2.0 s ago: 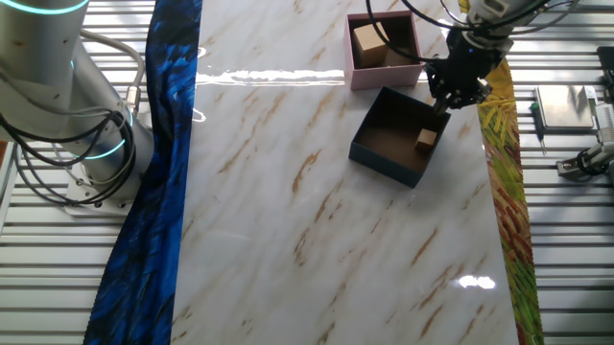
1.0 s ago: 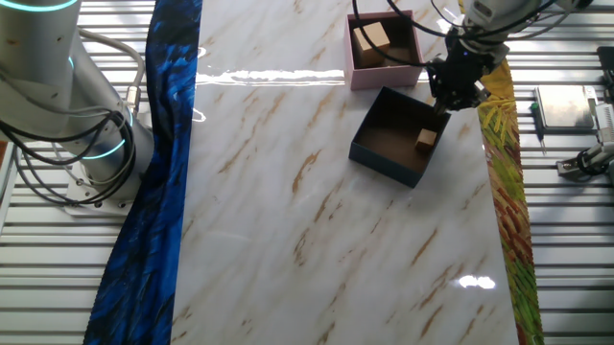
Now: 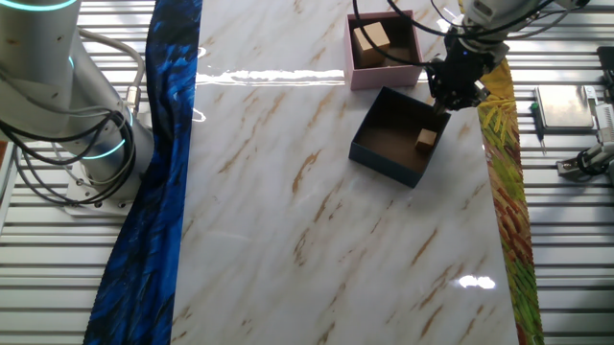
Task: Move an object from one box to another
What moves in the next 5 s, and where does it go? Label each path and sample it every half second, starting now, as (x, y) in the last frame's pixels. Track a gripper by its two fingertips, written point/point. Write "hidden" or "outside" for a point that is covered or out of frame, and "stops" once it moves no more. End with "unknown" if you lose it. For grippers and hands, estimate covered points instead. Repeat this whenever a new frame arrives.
dark blue box: (399, 136) (399, 136) (399, 136) (399, 136) (399, 136) (399, 136) (399, 136) (400, 136) (410, 130) stops
small wooden cube: (426, 140) (426, 140) (426, 140) (426, 140) (426, 140) (426, 140) (426, 140) (427, 140) (436, 132) (438, 129) (438, 127)
gripper: (438, 111)/(438, 111) (439, 111)/(439, 111) (435, 117)/(435, 117) (440, 125)/(440, 125) (441, 114)/(441, 114) (433, 104)/(433, 104) (439, 114)/(439, 114) (440, 125)/(440, 125) (440, 110)/(440, 110) (437, 102)/(437, 102) (436, 103)/(436, 103)

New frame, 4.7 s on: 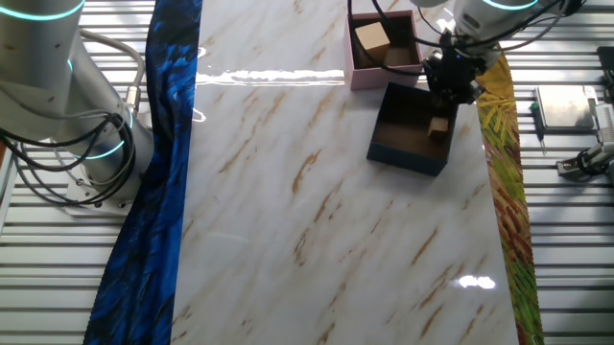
gripper: (437, 103)/(437, 103) (435, 106)/(435, 106) (434, 107)/(434, 107) (432, 114)/(432, 114) stops

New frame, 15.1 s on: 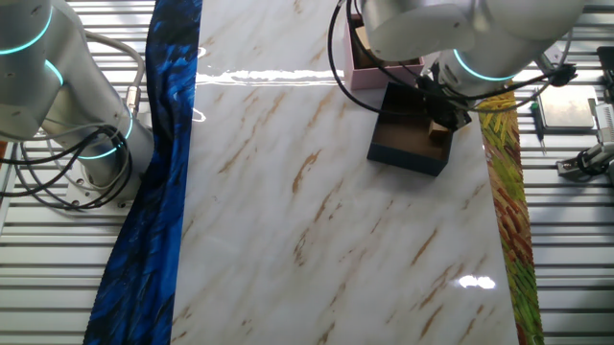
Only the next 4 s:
gripper: (429, 114)/(429, 114) (429, 114)/(429, 114) (429, 114)/(429, 114) (428, 115)/(428, 115) (433, 125)/(433, 125) (450, 158)/(450, 158) (454, 171)/(454, 171) (454, 173)/(454, 173) (465, 202)/(465, 202)

